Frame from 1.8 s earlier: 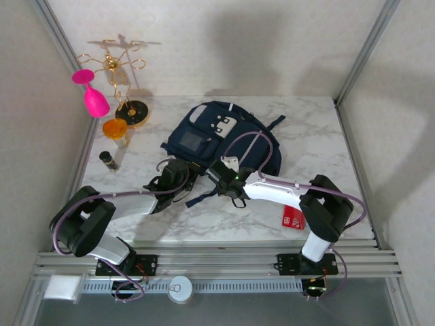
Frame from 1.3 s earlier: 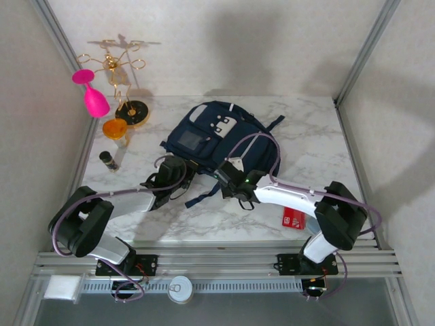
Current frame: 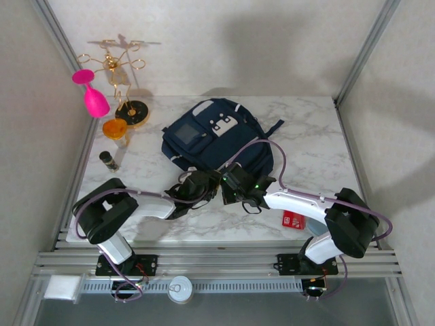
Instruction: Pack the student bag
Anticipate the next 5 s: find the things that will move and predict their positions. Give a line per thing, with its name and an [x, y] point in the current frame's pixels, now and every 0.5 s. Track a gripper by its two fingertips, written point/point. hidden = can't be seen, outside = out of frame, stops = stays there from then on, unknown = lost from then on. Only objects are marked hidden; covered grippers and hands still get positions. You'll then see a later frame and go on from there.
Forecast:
navy blue backpack: [218, 141] [212, 141] [205, 142] [200, 143] [200, 143] [200, 142] [199, 142] [211, 143] [220, 143] [219, 145] [214, 147]
robot's left gripper: [219, 180]/[220, 175] [197, 172]/[197, 172] [175, 172]/[182, 163] [198, 189]/[204, 177] [200, 185]/[202, 181] [200, 183]/[201, 182] [193, 176]/[193, 175] [178, 161]/[179, 161] [183, 176]/[191, 166] [195, 176]/[195, 176] [176, 172]/[176, 172]
robot's right gripper: [228, 192]/[228, 192] [230, 191]/[231, 191] [222, 192]/[223, 191] [222, 196]/[222, 195] [217, 193]/[221, 191] [217, 190]/[218, 189] [233, 183]/[233, 183] [216, 193]/[216, 193] [207, 192]/[208, 192] [211, 191]/[211, 191] [251, 179]/[252, 179]

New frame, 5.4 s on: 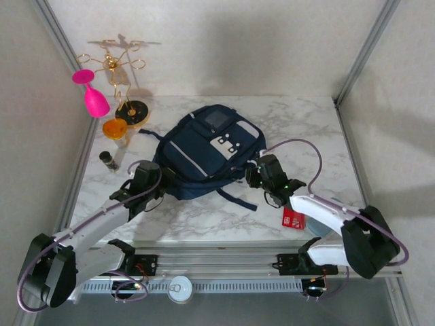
robot's left gripper: [167, 179]/[171, 174] [181, 170]/[189, 164] [186, 176]/[194, 170] [185, 175]/[194, 169] [185, 168]/[193, 163] [182, 154]/[194, 147] [214, 179]/[228, 177] [218, 176]/[227, 176] [214, 173]/[219, 173] [219, 171]/[220, 171] [216, 169]/[216, 169]
robot's right gripper: [250, 172]/[255, 172] [236, 153]/[248, 156] [237, 149]/[250, 156] [235, 145]/[244, 151] [242, 154]/[243, 154] [242, 164]/[243, 164] [242, 161]/[242, 161] [241, 160]/[241, 160] [240, 157]/[240, 157] [240, 156]/[240, 156] [240, 152]/[240, 152]

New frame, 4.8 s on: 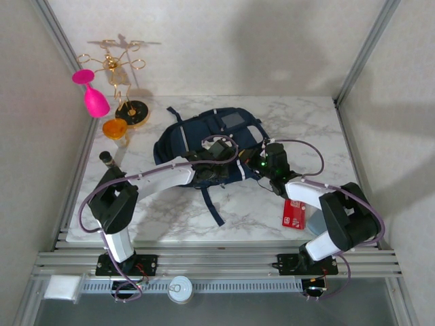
navy blue backpack: [210, 149] [211, 147] [213, 146] [213, 146] [215, 146] [222, 147] [224, 147] [221, 148] [218, 149] [217, 153] [224, 153]
robot's left gripper: [219, 169]/[220, 169] [207, 175]/[207, 175] [210, 174]/[210, 174] [212, 172]/[212, 172] [211, 170]/[211, 170] [207, 176]/[207, 176] [211, 174]/[211, 174] [211, 174]/[211, 174] [209, 174]/[209, 174] [195, 181]/[195, 181] [201, 181]/[201, 181]
robot's right gripper: [241, 155]/[241, 155] [245, 150]/[245, 150] [235, 152]/[244, 161] [220, 161]/[228, 171] [227, 154]/[228, 155] [242, 145]/[249, 149] [226, 160]/[236, 170] [217, 154]/[228, 164] [214, 155]/[216, 157] [228, 153]/[230, 155] [225, 158]/[240, 170]

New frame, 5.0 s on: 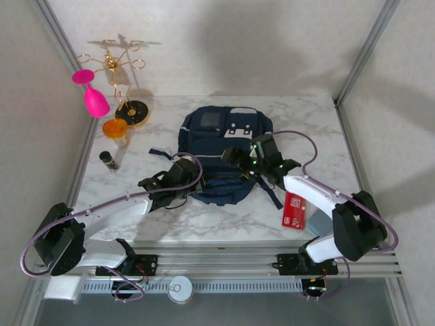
navy blue backpack: [224, 153] [224, 153] [212, 150] [212, 153] [214, 153] stops
robot's left gripper: [201, 181]/[201, 181] [202, 180]/[202, 180] [200, 177]/[200, 177] [188, 175]/[188, 175] [164, 163]/[164, 163] [178, 177]/[186, 175] [182, 180]/[190, 179] [173, 162]/[179, 160] [176, 168]/[186, 168] [186, 170]/[195, 175] [195, 167]/[199, 169]
robot's right gripper: [224, 158]/[240, 170] [214, 163]/[221, 171] [202, 158]/[204, 159] [223, 155]/[224, 155] [224, 157]/[225, 158] [223, 154]/[224, 155] [221, 151]/[222, 151] [222, 152]/[223, 152] [222, 150]/[223, 150] [226, 140]/[227, 141] [226, 140]/[227, 141]

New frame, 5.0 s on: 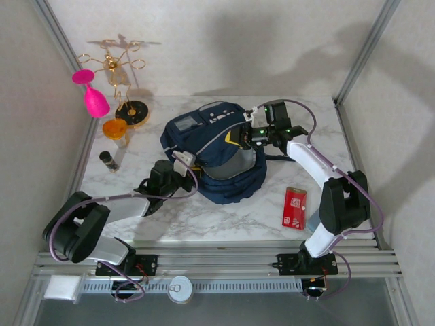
navy blue backpack: [216, 151] [216, 150] [213, 148] [209, 146] [205, 146] stops
light blue pencil case: [325, 218] [325, 218] [325, 218] [325, 218] [325, 218] [323, 217] [320, 216] [314, 215] [306, 214] [287, 209] [273, 199]
red flat package: [294, 208] [294, 208] [294, 208] [294, 208] [294, 208] [294, 208] [294, 208] [293, 208] [290, 209] [278, 206] [265, 201]
robot's left gripper: [195, 167]/[199, 169] [192, 161]/[192, 161] [180, 152]/[180, 152] [168, 158]/[173, 157] [188, 180]/[198, 178] [230, 184]/[244, 184] [245, 192]/[260, 195] [239, 191]/[255, 193] [239, 190]/[255, 191] [242, 191]/[257, 191] [237, 192]/[249, 190]
robot's right gripper: [226, 140]/[227, 141] [226, 139]/[227, 140] [222, 139]/[223, 139] [212, 143]/[215, 145] [237, 165]/[254, 172] [333, 168]/[343, 192] [337, 193]/[344, 217] [303, 179]/[312, 202] [315, 181]/[326, 203] [290, 194]/[302, 216] [267, 178]/[279, 199]

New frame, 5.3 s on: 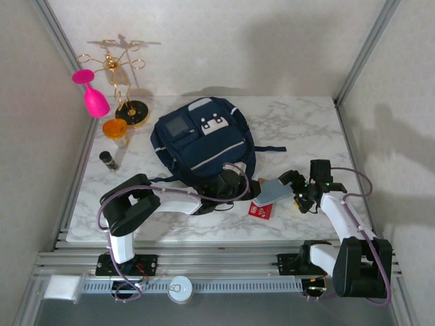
light blue pencil case: [273, 192] [272, 189] [273, 184] [274, 178] [275, 168] [275, 164] [275, 164] [274, 163] [269, 157] [266, 153] [266, 153]
robot's left gripper: [250, 188]/[260, 187] [254, 188]/[262, 186] [255, 187]/[261, 186] [251, 180]/[262, 180] [216, 160]/[232, 166] [213, 156]/[227, 166] [212, 156]/[224, 166] [218, 159]/[219, 160] [219, 148]/[220, 149] [213, 154]/[221, 161] [211, 155]/[220, 165]
robot's right gripper: [281, 182]/[294, 201] [274, 183]/[282, 198] [274, 178]/[279, 185] [279, 176]/[282, 180] [280, 164]/[283, 168] [279, 161]/[282, 165] [279, 161]/[281, 165] [279, 160]/[281, 163] [270, 152]/[272, 155] stops

